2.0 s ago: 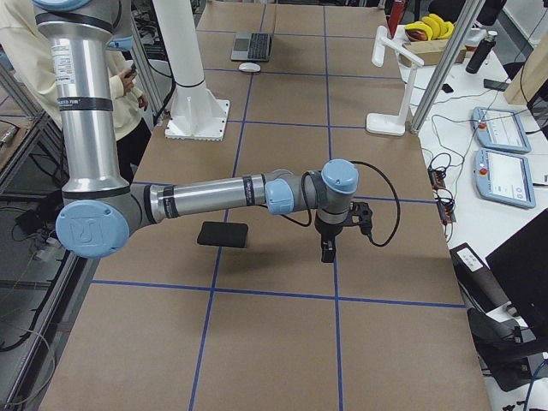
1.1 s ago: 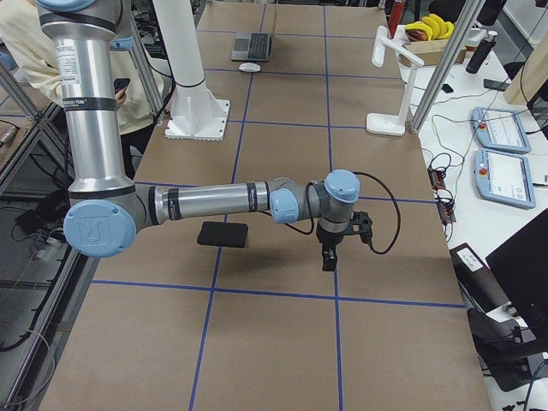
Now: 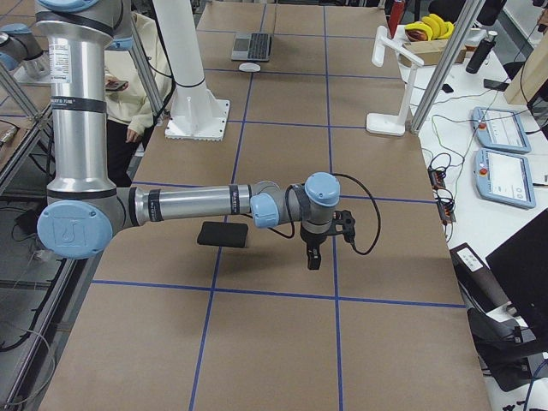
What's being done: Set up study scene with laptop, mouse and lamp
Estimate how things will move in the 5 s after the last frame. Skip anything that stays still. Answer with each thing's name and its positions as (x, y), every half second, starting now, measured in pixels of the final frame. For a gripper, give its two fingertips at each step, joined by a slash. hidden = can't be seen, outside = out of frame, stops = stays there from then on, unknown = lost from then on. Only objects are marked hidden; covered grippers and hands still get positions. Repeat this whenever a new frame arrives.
grey laptop: (255, 45) (255, 45) (255, 45) (255, 45) (255, 45) (255, 45) (255, 45) (255, 44) (256, 44) (263, 45) (282, 47)
robot's left gripper: outside outside/(285, 1) (270, 1)/(284, 2) (270, 3)/(285, 4) (268, 7)/(283, 9) (267, 11)/(282, 14) (267, 15)/(282, 18) (267, 18)/(280, 20) (273, 21)/(274, 21) (278, 21)/(279, 21) (295, 20)/(296, 20)
robot's right gripper: (308, 241)/(311, 267) (305, 242)/(309, 268) (302, 242)/(306, 268) (301, 243)/(305, 269) (299, 243)/(303, 270) (299, 243)/(303, 270) (299, 243)/(303, 269) (299, 243)/(302, 269) (299, 243)/(302, 269) (297, 243)/(300, 270) (293, 246)/(295, 273)

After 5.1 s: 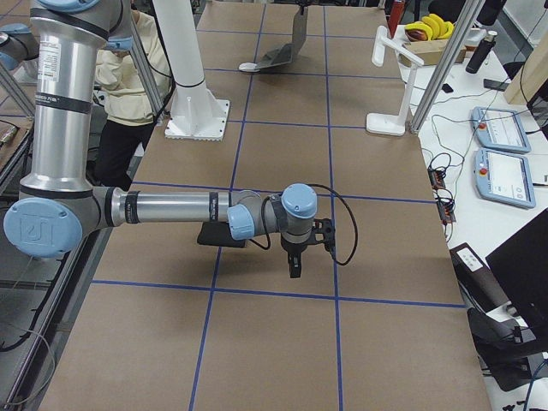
grey laptop: (287, 47) (300, 53) (310, 63) (318, 74) (329, 86) (339, 98) (342, 102) (343, 104) stops
robot's left gripper: (300, 19)/(301, 20) (319, 17)/(320, 17) (330, 20)/(331, 20) (338, 35)/(339, 35) (346, 53)/(347, 53) (355, 66)/(356, 66) (357, 75)/(358, 74) (356, 78)/(358, 77) (340, 69)/(358, 64) (324, 48)/(340, 46) (320, 35)/(330, 36)
robot's right gripper: (291, 248)/(294, 274) (285, 252)/(286, 279) (281, 253)/(283, 279) (276, 255)/(278, 282) (270, 257)/(272, 284) (268, 258)/(270, 285) (268, 259)/(269, 286) (268, 258)/(270, 286) (269, 258)/(270, 285) (271, 252)/(272, 279) (264, 261)/(260, 289)

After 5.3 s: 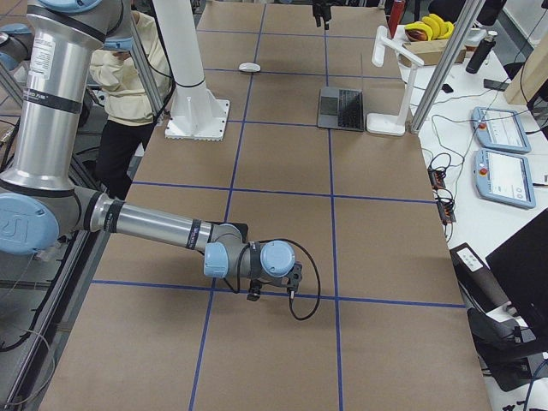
black mouse pad: (223, 235) (223, 235) (223, 235) (223, 235) (223, 235) (223, 235) (223, 235) (224, 231) (226, 226) (243, 212) (276, 196)
robot's left gripper: (318, 30)/(325, 33) (316, 23)/(319, 26) (315, 22)/(318, 25) (315, 22)/(317, 25) (314, 21)/(316, 24) (315, 20)/(316, 24) (315, 20)/(316, 23) (315, 20)/(316, 23) (315, 19)/(317, 22) (317, 16)/(318, 19) (319, 13)/(319, 16)
robot's right gripper: (258, 264)/(251, 290) (250, 246)/(242, 271) (243, 231)/(238, 257) (235, 231)/(230, 256) (231, 227)/(226, 251) (229, 226)/(224, 249) (231, 224)/(226, 247) (230, 229)/(227, 243) (231, 230)/(230, 231) (249, 213)/(249, 213) (280, 192)/(280, 192)

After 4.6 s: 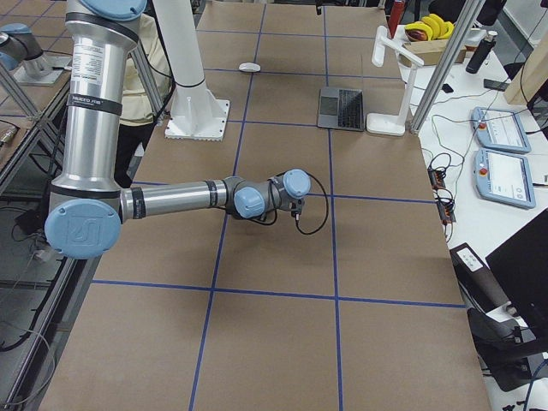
black mouse pad: (247, 210) (281, 192) (308, 170) (318, 148) (324, 128) (328, 111) (328, 118) (327, 141) (326, 147) stops
robot's left gripper: (318, 16)/(318, 19) (319, 12)/(320, 16) (320, 8)/(320, 13) (315, 7)/(315, 13) (314, 7)/(314, 13) (313, 7)/(313, 13) (313, 7)/(313, 13) (312, 7)/(313, 13) (313, 8)/(313, 13) (310, 11)/(313, 17) (298, 23)/(301, 29)
robot's right gripper: (254, 209)/(254, 210) (286, 188)/(286, 189) (312, 162)/(312, 162) (326, 138)/(326, 139) (324, 117)/(324, 117) (326, 101)/(326, 101) (334, 91)/(334, 92) (338, 92)/(337, 98) (337, 97)/(334, 112) (322, 136)/(321, 151) (312, 172)/(314, 189)

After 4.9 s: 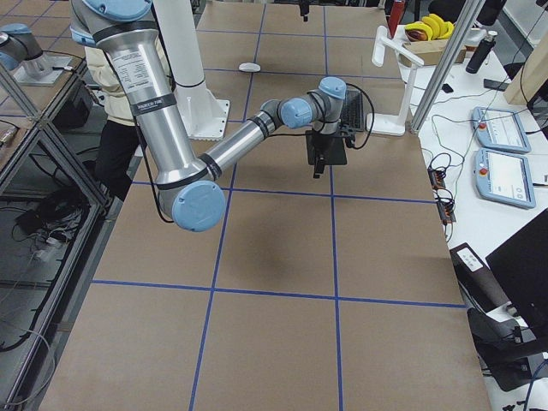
white computer mouse: (249, 68) (249, 68) (249, 68) (249, 68) (249, 68) (249, 68) (253, 67) (259, 67) (275, 75) (292, 93) (307, 114)
robot's left gripper: (302, 20)/(305, 25) (287, 33)/(290, 39) (271, 50)/(272, 58) (258, 61)/(256, 70) (250, 65)/(248, 75) (248, 67)/(245, 76) (248, 69)/(246, 76) (254, 68)/(252, 73) (271, 77)/(270, 81) (288, 97)/(287, 101) (303, 118)/(303, 123)
robot's right gripper: (315, 161)/(316, 177) (303, 198)/(308, 217) (294, 216)/(301, 237) (292, 220)/(300, 240) (293, 220)/(300, 241) (293, 221)/(301, 242) (293, 222)/(301, 242) (294, 222)/(302, 242) (296, 222)/(303, 242) (299, 219)/(306, 240) (301, 216)/(309, 237)

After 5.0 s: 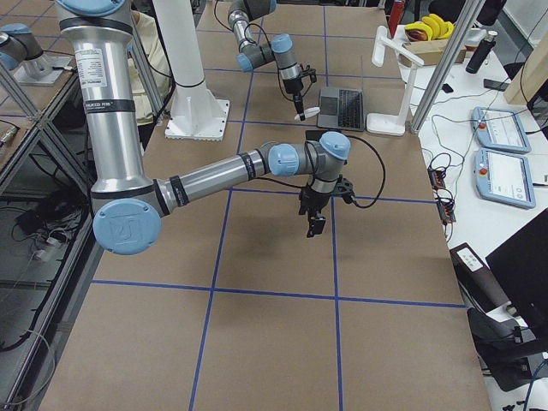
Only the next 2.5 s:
white computer mouse: (307, 114) (312, 122) (317, 131) (322, 139) stops
robot's left gripper: (303, 117)/(303, 122) (317, 128)/(318, 134) (319, 134)/(320, 141) (314, 124)/(315, 132) (305, 82)/(304, 91) (313, 58)/(311, 68)
robot's right gripper: (301, 216)/(309, 237) (302, 216)/(310, 236) (302, 216)/(310, 237) (308, 216)/(314, 237) (311, 219)/(316, 241) (312, 223)/(315, 246)

